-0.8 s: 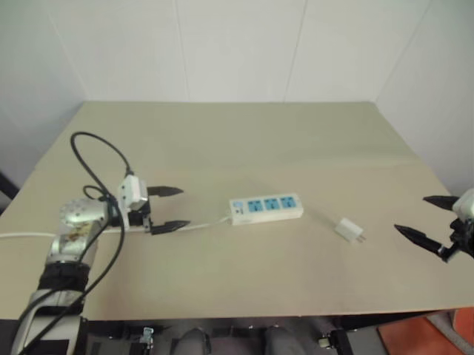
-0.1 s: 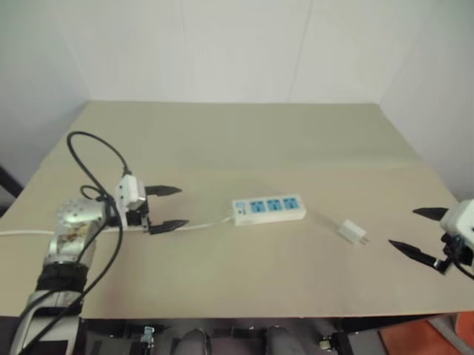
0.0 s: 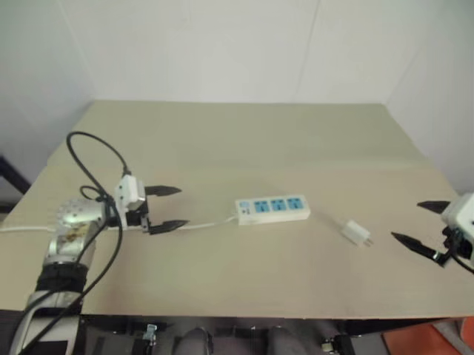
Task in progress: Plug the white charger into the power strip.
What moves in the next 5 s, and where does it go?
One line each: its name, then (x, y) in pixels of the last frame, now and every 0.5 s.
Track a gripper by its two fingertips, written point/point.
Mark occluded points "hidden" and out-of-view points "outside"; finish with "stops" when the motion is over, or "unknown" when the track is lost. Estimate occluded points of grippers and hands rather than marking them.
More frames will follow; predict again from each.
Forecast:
white power strip with blue sockets: (273, 209) (275, 209) (277, 209) (278, 209) (278, 207) (277, 219) (275, 229) (273, 232) (267, 233) (261, 234) (262, 240)
white charger: (357, 233) (359, 234) (361, 234) (364, 236) (364, 236) (364, 236) (362, 235) (360, 234) (357, 224) (336, 206) (277, 192)
left gripper: (182, 190)/(189, 221) (217, 190)/(222, 219) (251, 190)/(255, 217) (250, 195)/(257, 221) (250, 197)/(259, 221) (250, 205)/(254, 230) (248, 212)/(250, 239) (246, 214)/(247, 242) (241, 215)/(241, 243) (235, 216)/(235, 244) (235, 221)/(236, 250)
right gripper: (416, 204)/(390, 232) (399, 190)/(376, 219) (381, 177)/(361, 205) (371, 179)/(350, 206) (369, 185)/(347, 210) (361, 204)/(345, 225) (354, 215)/(341, 234) (354, 221)/(342, 235) (352, 213)/(340, 225) (333, 195)/(322, 208) (276, 182)/(269, 195)

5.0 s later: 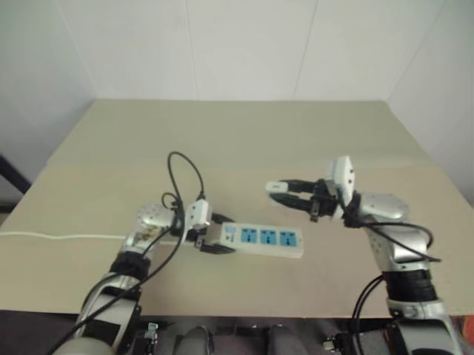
white charger: (277, 192) (260, 206) (249, 215) (247, 217) (245, 219) (246, 221) stops
right gripper: (276, 182)/(269, 195) (260, 195)/(252, 208) (249, 204)/(241, 217) (247, 207)/(240, 219) (245, 208)/(238, 220) (246, 211)/(238, 222) (247, 212)/(240, 225) (246, 212)/(239, 226) (245, 213)/(238, 227) (247, 211)/(240, 229) (251, 208)/(244, 233)

